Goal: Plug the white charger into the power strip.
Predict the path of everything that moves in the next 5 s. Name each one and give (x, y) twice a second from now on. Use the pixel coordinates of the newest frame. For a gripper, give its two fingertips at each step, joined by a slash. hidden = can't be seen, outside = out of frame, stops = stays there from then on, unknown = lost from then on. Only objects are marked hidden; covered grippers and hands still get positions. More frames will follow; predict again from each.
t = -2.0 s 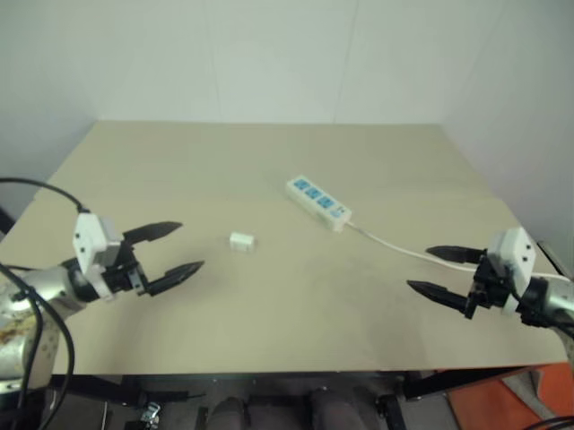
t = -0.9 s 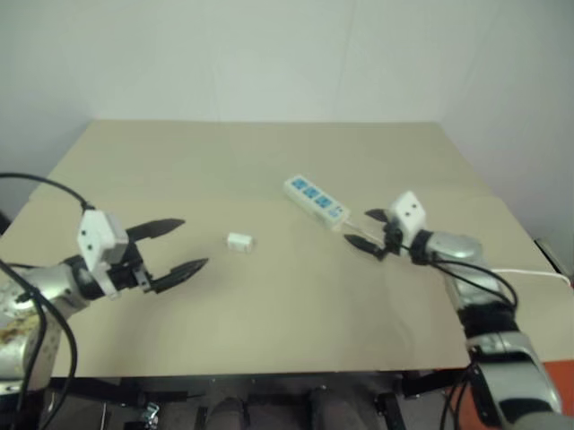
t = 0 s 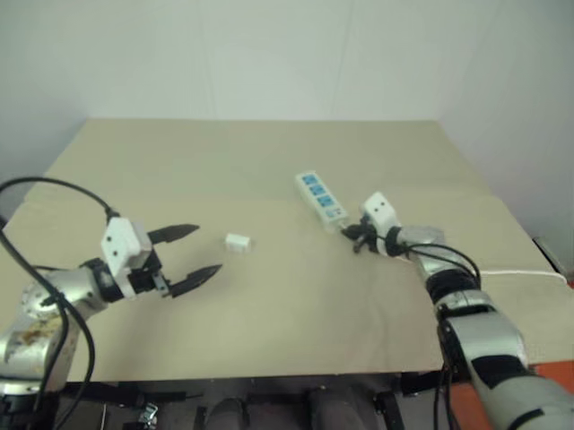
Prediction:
white power strip with blue sockets: (321, 201) (319, 221) (320, 240) (320, 248) (320, 248) (318, 249) (333, 278) (324, 289) (308, 290) (302, 294) (301, 295)
left gripper: (200, 227)/(222, 264) (200, 222)/(220, 260) (196, 216)/(214, 254) (194, 214)/(212, 252) (194, 215)/(212, 252) (203, 209)/(219, 245) (238, 199)/(237, 236) (258, 207)/(242, 238) (258, 220)/(239, 245) (248, 226)/(238, 250) (245, 231)/(238, 256)
right gripper: (344, 228)/(341, 231) (349, 239)/(336, 248) (359, 245)/(334, 260) (358, 251)/(328, 268) (352, 259)/(321, 274) (348, 261)/(319, 274) (371, 281)/(350, 306) (364, 286)/(349, 316) (348, 284)/(335, 315) (343, 289)/(330, 321) (342, 291)/(329, 323)

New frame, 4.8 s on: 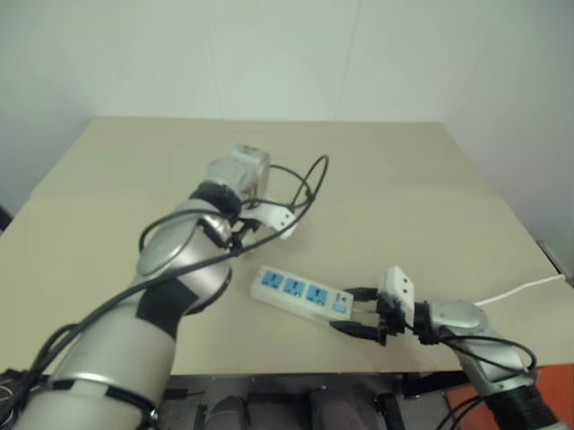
white power strip with blue sockets: (301, 295) (301, 295) (300, 296) (298, 298) (292, 295) (287, 292) (283, 290) stops
white charger: (245, 242) (245, 242) hidden (263, 213) (270, 213) (280, 239) (291, 265) (295, 280) stops
left gripper: (244, 230)/(237, 255) (246, 232)/(240, 257) (246, 236)/(242, 253) (265, 221)/(262, 233) (283, 205)/(281, 219) (291, 229)/(290, 243) (299, 253)/(298, 267) (303, 267)/(302, 281) (304, 268)/(302, 281) (305, 268)/(303, 281) (301, 270)/(299, 293)
right gripper: (343, 290)/(329, 322) (342, 292)/(328, 324) (342, 293)/(327, 326) (338, 292)/(325, 326) (331, 285)/(322, 319) (325, 280)/(318, 314) (320, 275)/(315, 310) (317, 273)/(313, 308) stops

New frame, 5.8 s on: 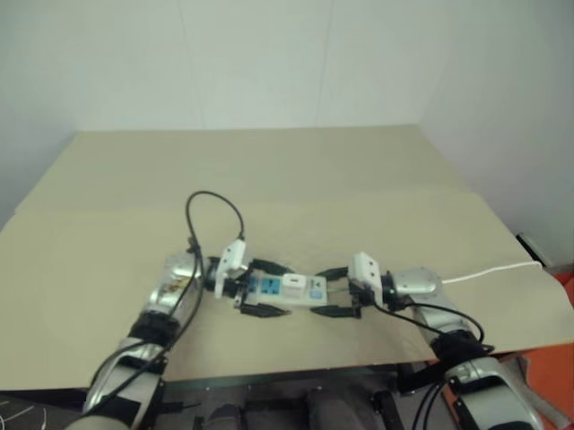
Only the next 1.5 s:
white power strip with blue sockets: (280, 288) (285, 288) (293, 288) (293, 288)
white charger: (295, 285) (301, 285) (309, 285) (309, 285)
left gripper: (296, 273)/(291, 313) (224, 241)/(228, 283) (178, 243)/(187, 285) (187, 235)/(192, 276)
right gripper: (314, 275)/(309, 310) (355, 271)/(349, 311) (418, 267)/(414, 311) (432, 269)/(426, 315)

